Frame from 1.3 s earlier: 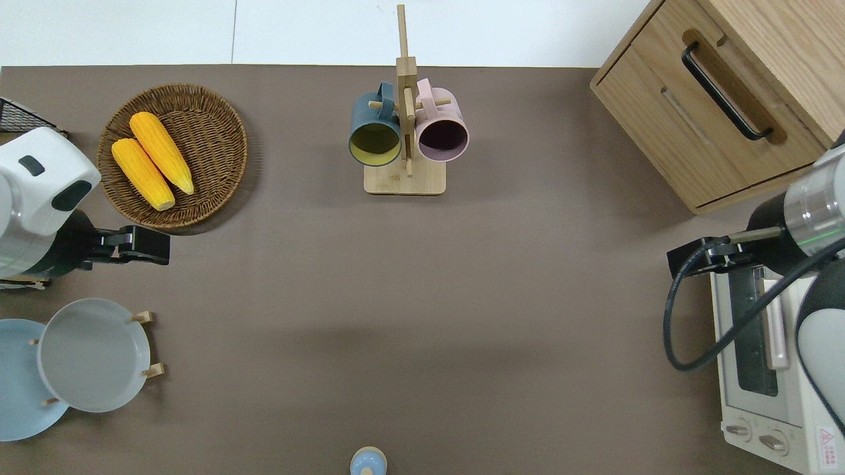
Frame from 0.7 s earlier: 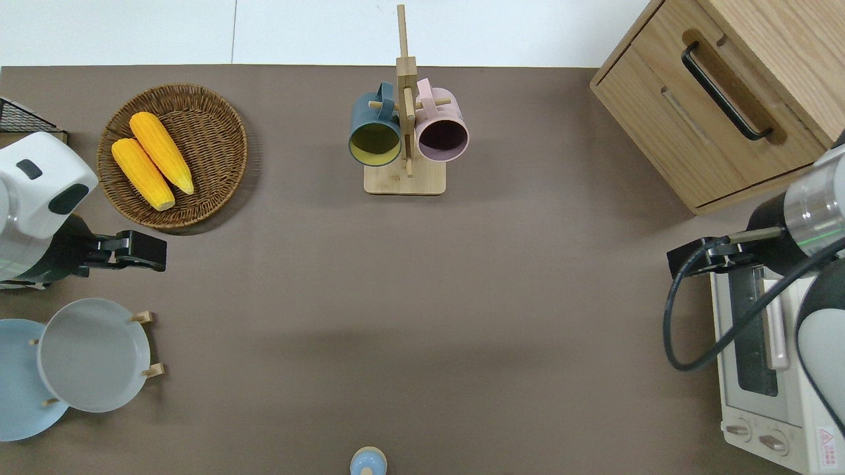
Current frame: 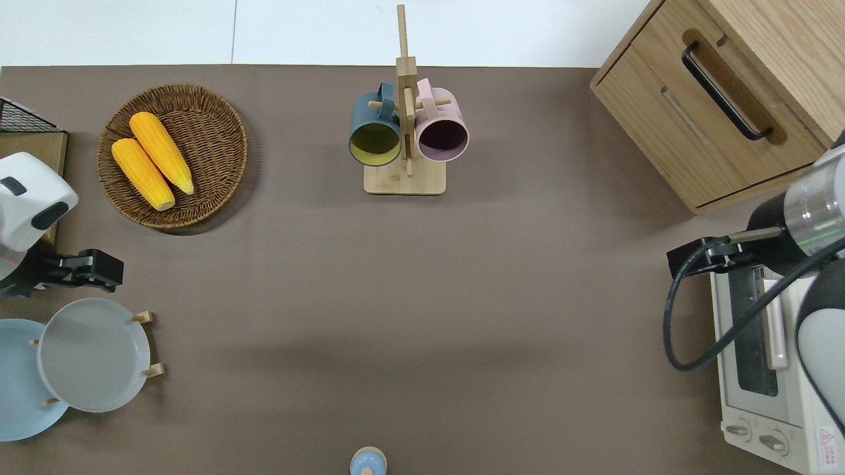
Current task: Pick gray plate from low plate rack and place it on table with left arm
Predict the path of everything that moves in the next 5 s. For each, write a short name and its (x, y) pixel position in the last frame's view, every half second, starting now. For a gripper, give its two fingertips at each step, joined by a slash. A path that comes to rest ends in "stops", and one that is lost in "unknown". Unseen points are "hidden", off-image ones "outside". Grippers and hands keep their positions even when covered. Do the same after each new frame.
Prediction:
gray plate: (94, 355) (94, 355) (94, 355) (94, 355) (94, 355) (96, 354) (94, 354) (72, 349) (30, 356) (15, 360) (60, 349)
robot's left gripper: (108, 287)/(28, 292) (46, 314)/outside (60, 333)/outside (81, 351)/(17, 360) (84, 353)/(38, 359) (70, 356)/(64, 357) (70, 356)/(64, 357) (51, 350)/(45, 351) outside outside (45, 350)/(38, 352)

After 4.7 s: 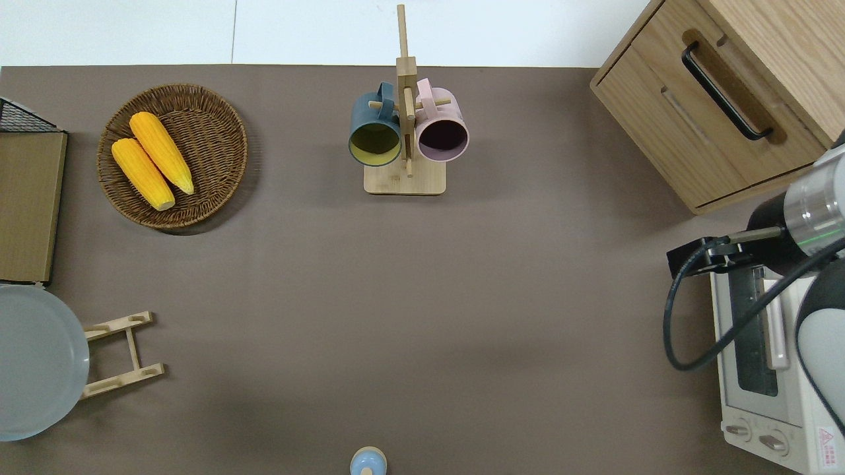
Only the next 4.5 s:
gray plate: (15, 360) (82, 344) (166, 335) (214, 319) (233, 318) (251, 316) stops
robot's left gripper: outside (85, 344)/(78, 346) (156, 337)/(149, 339) (200, 322)/(194, 323) (230, 318)/(225, 319) (247, 314)/(216, 323) (252, 310)/(197, 325) (232, 298)/(172, 313) (197, 267)/(129, 285) (189, 259)/(121, 276)

